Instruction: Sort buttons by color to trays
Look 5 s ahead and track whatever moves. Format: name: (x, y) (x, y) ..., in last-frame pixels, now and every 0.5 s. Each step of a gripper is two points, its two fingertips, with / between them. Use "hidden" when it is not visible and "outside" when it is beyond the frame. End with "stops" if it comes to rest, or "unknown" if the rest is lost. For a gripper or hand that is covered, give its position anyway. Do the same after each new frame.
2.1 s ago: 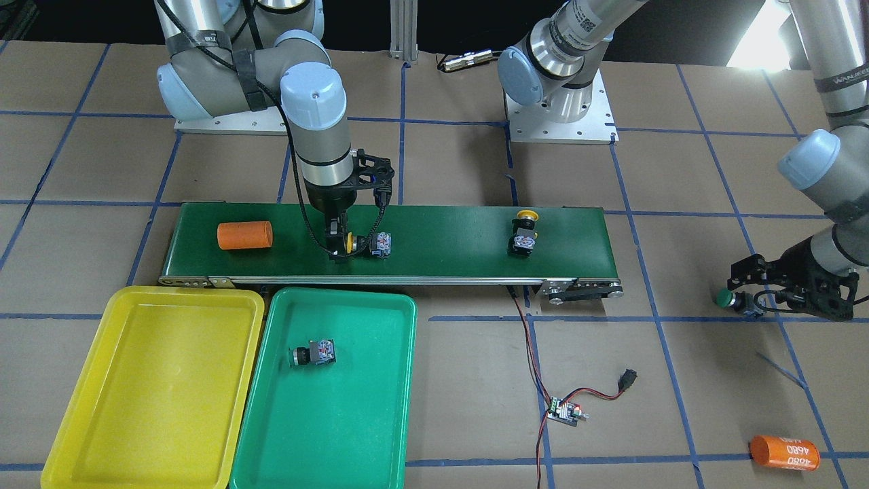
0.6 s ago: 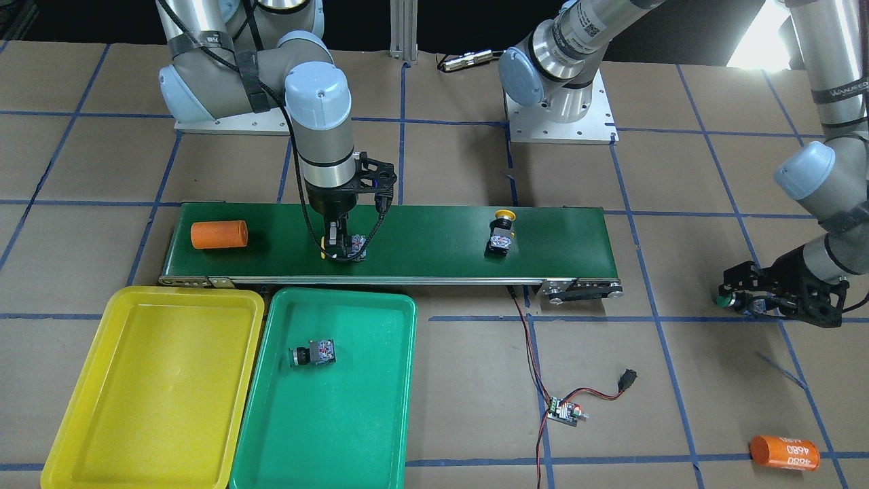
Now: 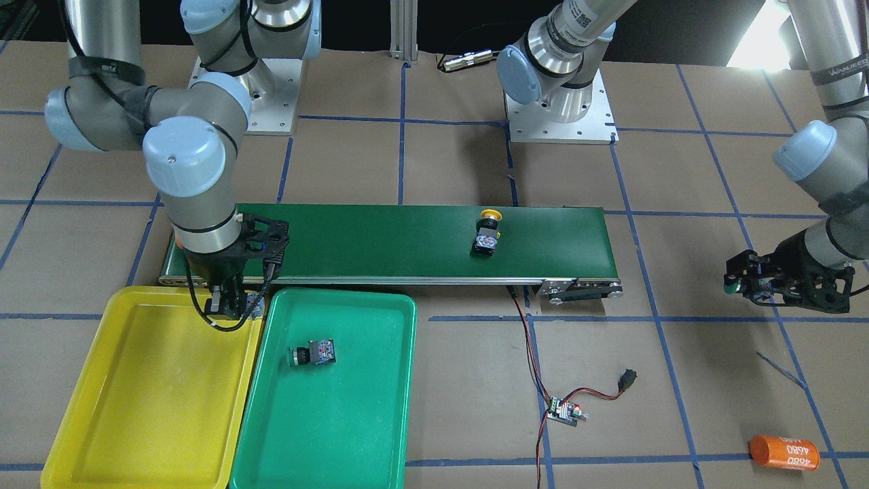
orange cylinder: hidden hidden hidden (171, 234) (135, 250) (106, 262) stops
yellow push button: (228, 302) (220, 312) (212, 323) (204, 333) stops
yellow push button: (487, 232) (478, 232) (468, 232) (458, 232) (448, 232) (439, 232) (430, 232) (420, 232) (411, 232) (401, 232) (391, 232)
green push button: (750, 287) (682, 269) (615, 251) (548, 233) (536, 232) (527, 232) (518, 232) (509, 232) (499, 232) (490, 232) (481, 232)
robot's left gripper: (760, 289)/(723, 281) (684, 253)/(644, 251) (581, 218)/(542, 218) (569, 226)/(525, 225) (620, 239)/(570, 237) (723, 281)/(671, 275) (814, 372)/(758, 364) (849, 435)/(793, 426) (856, 452)/(800, 443) (838, 450)/(787, 447) (820, 445)/(774, 443)
robot's right gripper: (243, 294)/(239, 313) (225, 304)/(219, 334) (250, 273)/(244, 315) (287, 222)/(287, 263) (300, 214)/(299, 253) stops

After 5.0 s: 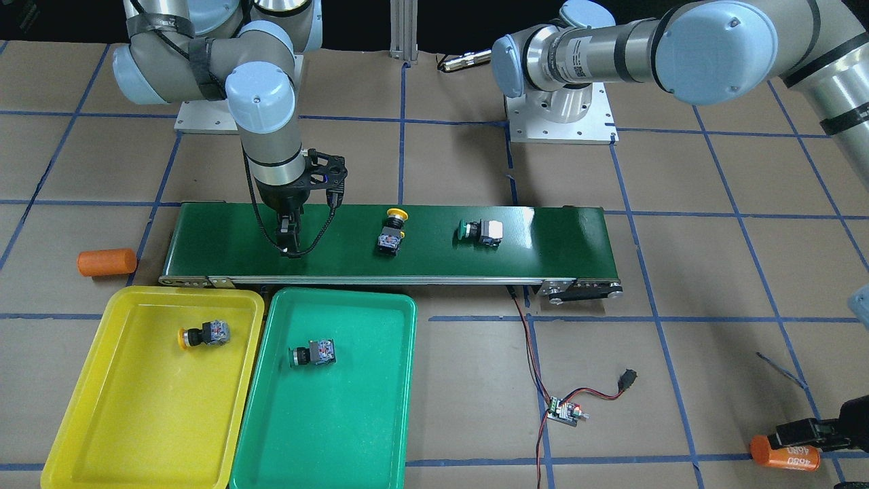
orange cylinder with white numbers: (785, 452) (784, 452) (764, 435) (707, 384) (649, 333) (556, 257) (533, 243) (520, 241) (507, 237) (496, 236) (486, 237)
yellow push button: (391, 232) (385, 232) (377, 232) (366, 232) (355, 231) (339, 233) (332, 233) (324, 234) (313, 236) (286, 263) (250, 305)
green push button: (481, 232) (473, 232) (465, 232) (455, 232) (445, 232) (429, 232) (421, 232) (411, 232) (399, 231) (389, 231) (378, 231)
robot's left gripper: (819, 445)/(773, 443) (802, 448)/(758, 444) (802, 442)/(759, 437) (741, 372)/(698, 368) (628, 305)/(584, 303) (575, 251)/(532, 249) (550, 235)/(505, 232) (560, 237)/(512, 234) (582, 229)/(530, 227) (615, 213)/(556, 213) (619, 205)/(558, 204)
robot's right gripper: (300, 214)/(297, 254) (300, 215)/(293, 255) (305, 218)/(278, 254) (312, 223)/(266, 243) (321, 229)/(270, 232) (335, 230)/(287, 227) (338, 232)/(291, 228) (338, 233)/(291, 229) (335, 234)/(294, 231) (324, 239)/(301, 239) (302, 277)/(276, 280)

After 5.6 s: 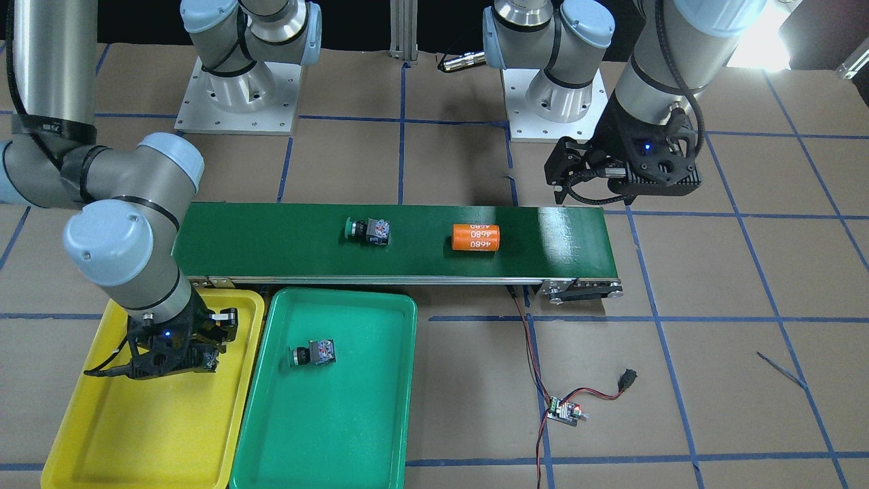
orange cylinder with white numbers: (475, 238) (466, 238) (455, 238) (445, 238) (435, 238) (425, 238) (415, 238) (406, 238) (396, 237) (385, 236) (375, 236)
green push button: (367, 231) (357, 231) (347, 231) (337, 231) (328, 231) (319, 233) (311, 236) (303, 240) (302, 265) (309, 315) (313, 325)
robot's right gripper: (226, 343)/(200, 348) (245, 331)/(190, 344) (273, 247)/(226, 275) (282, 212)/(253, 250) (292, 206)/(272, 245) (325, 198)/(312, 238) (329, 210)/(317, 249) (327, 229)/(322, 246) (331, 268)/(324, 287) (330, 299)/(321, 325) (328, 278)/(311, 327)

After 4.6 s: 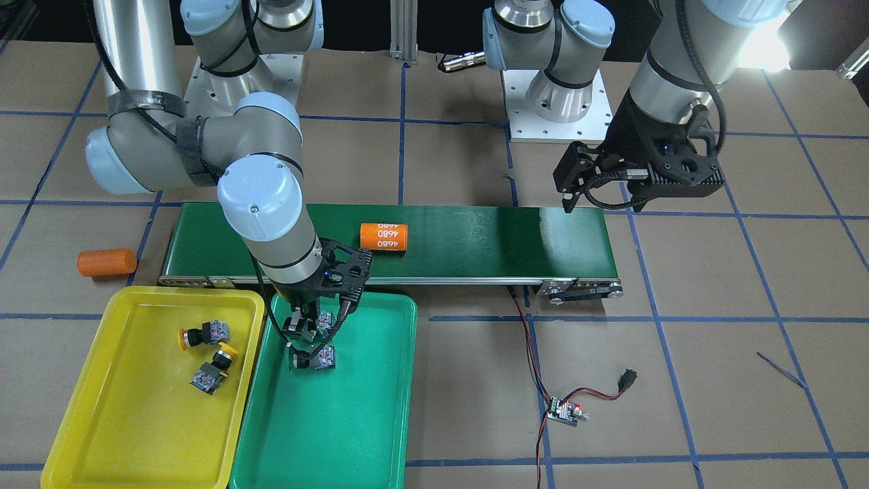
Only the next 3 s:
orange cylinder with white numbers: (383, 236) (373, 236) (363, 236) (353, 236) (342, 236) (331, 236) (321, 236)
robot's right gripper: (330, 297)/(319, 328) (326, 269)/(308, 319) (309, 202)/(283, 252) (277, 139)/(224, 178) (270, 140)/(201, 145) (261, 140)/(194, 135) (259, 141)/(191, 137)

